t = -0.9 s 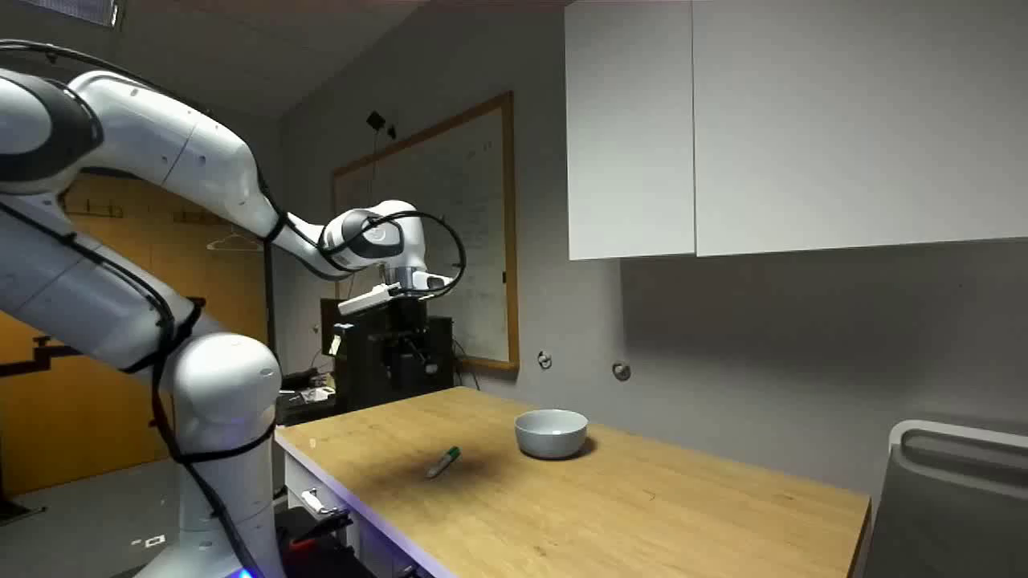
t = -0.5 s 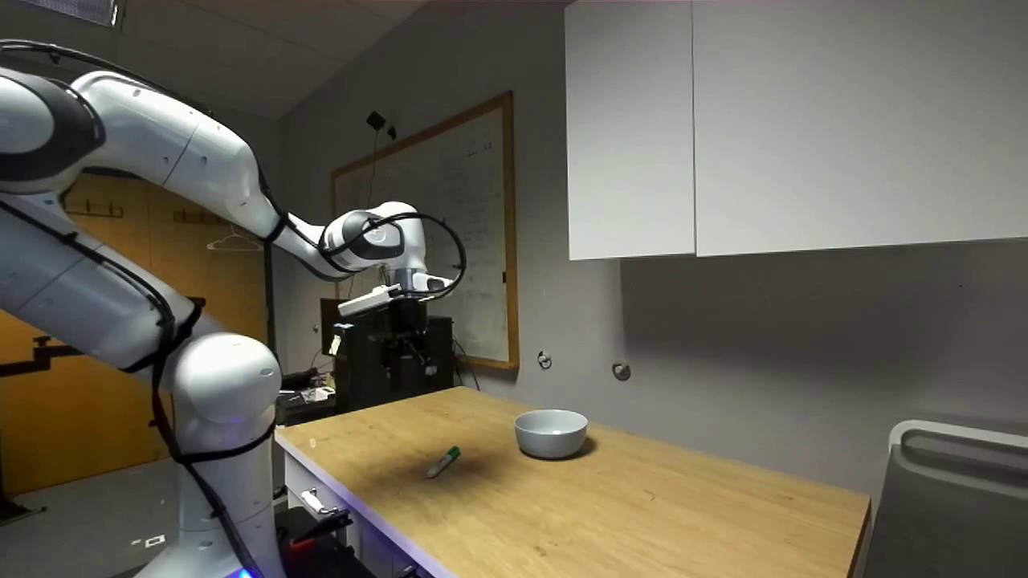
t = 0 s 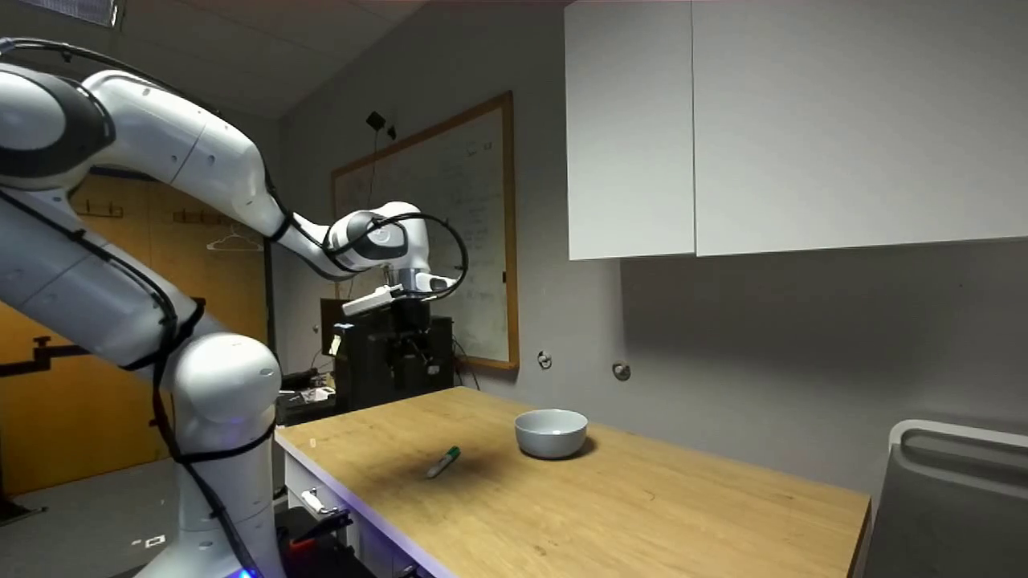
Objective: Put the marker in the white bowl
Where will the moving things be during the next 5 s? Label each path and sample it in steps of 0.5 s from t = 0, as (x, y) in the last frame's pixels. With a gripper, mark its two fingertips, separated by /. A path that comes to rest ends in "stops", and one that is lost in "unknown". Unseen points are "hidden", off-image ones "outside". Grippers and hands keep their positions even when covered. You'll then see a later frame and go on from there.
marker with green cap: (443, 462) (443, 462) (443, 462) (443, 462) (443, 462) (443, 462) (443, 462) (443, 462) (439, 455) (434, 447) (449, 416)
gripper: (432, 388)/(403, 390) (449, 401)/(419, 400) (445, 406)/(413, 404) (458, 424)/(424, 421) (472, 437)/(438, 430) (459, 440)/(427, 430) (452, 447)/(422, 437) (450, 459)/(422, 449) (445, 462)/(435, 458) (447, 456)/(440, 454) (439, 424)/(431, 422)

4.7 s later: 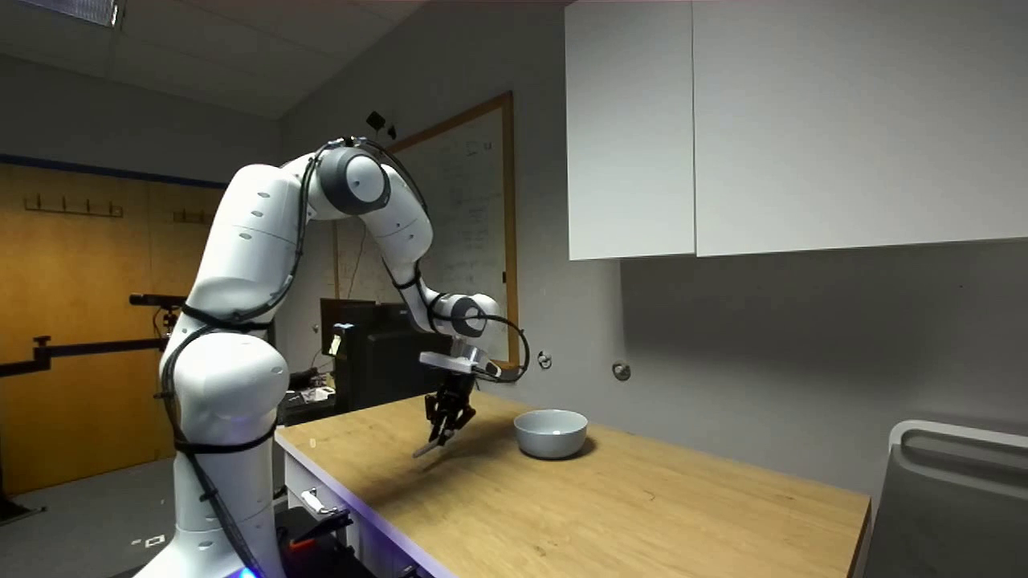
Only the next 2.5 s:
marker with green cap: (432, 443) (463, 392) (497, 346) (529, 349) (543, 385) (551, 411)
gripper: (441, 445)/(434, 443) (450, 400)/(442, 400) (504, 351)/(496, 353) (538, 348)/(530, 350) (544, 375)/(537, 376) (551, 393)/(543, 393)

